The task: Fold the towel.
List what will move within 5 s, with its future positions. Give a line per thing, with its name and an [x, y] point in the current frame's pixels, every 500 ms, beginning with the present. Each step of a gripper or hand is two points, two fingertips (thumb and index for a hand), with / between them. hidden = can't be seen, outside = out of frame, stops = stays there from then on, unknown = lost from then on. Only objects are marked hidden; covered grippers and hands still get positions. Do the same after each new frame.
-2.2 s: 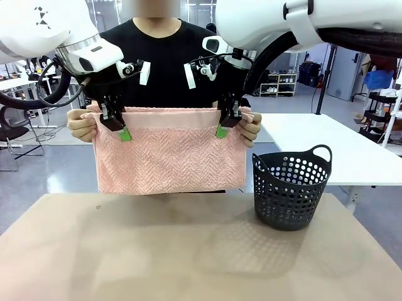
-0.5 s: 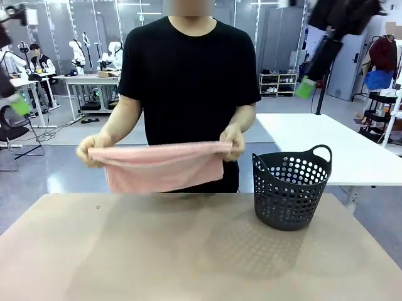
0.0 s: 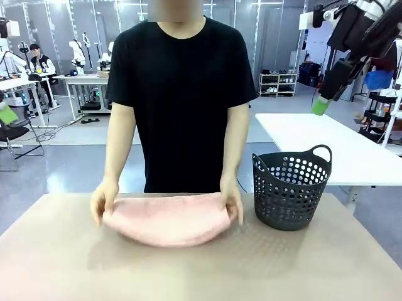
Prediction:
pink towel: [168, 219] [168, 222] [181, 220] [190, 219] [193, 222] [187, 230] [183, 258] stops
black perforated basket: [291, 189] [291, 189] [291, 189] [291, 189] [291, 189] [291, 189] [291, 189] [291, 189] [291, 189] [291, 189] [277, 174]
hand on the left: [109, 213]/[100, 226] [130, 216]/[111, 221] [164, 202]/[160, 202] [200, 199]/[207, 191] [202, 209]/[209, 203] [159, 181]/[158, 186] [141, 184]/[139, 189] [134, 191]/[131, 198] [135, 194]/[131, 201] [146, 197]/[141, 204] [168, 198]/[162, 203]
hand on the right: [223, 206]/[239, 223] [215, 206]/[227, 209] [214, 207]/[224, 211] [214, 208]/[222, 212] [214, 205]/[221, 211] [204, 212]/[219, 220] [201, 234]/[218, 241] [211, 220]/[217, 235] [226, 193]/[225, 200] [266, 156]/[259, 164] [268, 144]/[262, 153]
robot's left gripper: [10, 122]/outside [8, 121]/outside [8, 121]/outside [8, 121]/outside [8, 121]/outside [8, 121]/outside [8, 121]/outside [8, 121]/outside [8, 121]/outside [16, 127]/[4, 122] [90, 184]/[73, 185]

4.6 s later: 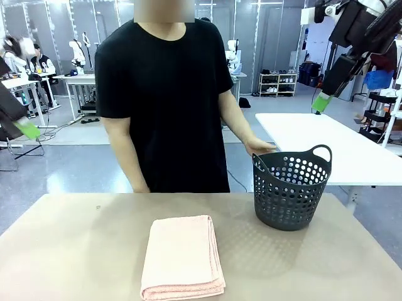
pink towel: [182, 258] [182, 258] [182, 258] [182, 258] [182, 258] [183, 258] [185, 258] [185, 258] [185, 258] [183, 257] [122, 258]
black perforated basket: [291, 189] [274, 170] [310, 125] [307, 122] [316, 122] [321, 122] stops
hand on the left: [149, 198]/[144, 204] [173, 198]/[166, 203] [237, 184]/[224, 188] [267, 181]/[256, 185] [275, 184]/[263, 188] [273, 178]/[261, 182] [266, 167]/[255, 171] [273, 168]/[262, 171] [275, 168]/[264, 172] [272, 181]/[261, 184] [283, 179]/[272, 182]
hand on the right: [275, 147]/[267, 156] [266, 144]/[261, 152] [286, 114]/[286, 127] [288, 109]/[287, 121] [300, 108]/[296, 120] [294, 115]/[290, 125] [276, 127]/[274, 135] outside outside outside outside
robot's left gripper: [31, 136]/[17, 133] [102, 193]/[84, 195] [137, 217]/[121, 226] [150, 231]/[135, 241] [160, 237]/[146, 251] [166, 245]/[156, 256] [165, 249]/[162, 253] [165, 249]/[163, 252] [164, 249]/[163, 251] [163, 249]/[162, 251] [106, 252]/[105, 254]

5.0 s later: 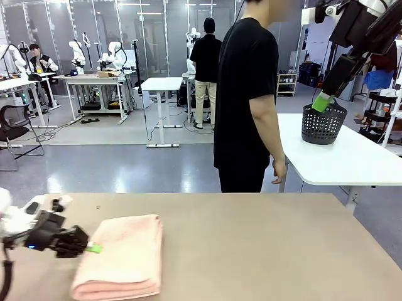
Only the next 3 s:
pink towel: [122, 258] [67, 253] [59, 252] [50, 251] stops
hand on the left: [283, 179]/[272, 182] [271, 171]/[260, 175] [272, 169]/[261, 173] [273, 167]/[263, 171] [273, 169]/[263, 173] stops
robot's left gripper: [106, 252]/[105, 254] [44, 248]/[43, 250] [26, 248]/[22, 251] [19, 236]/[5, 245] [4, 227]/outside [6, 223]/outside [6, 223]/outside

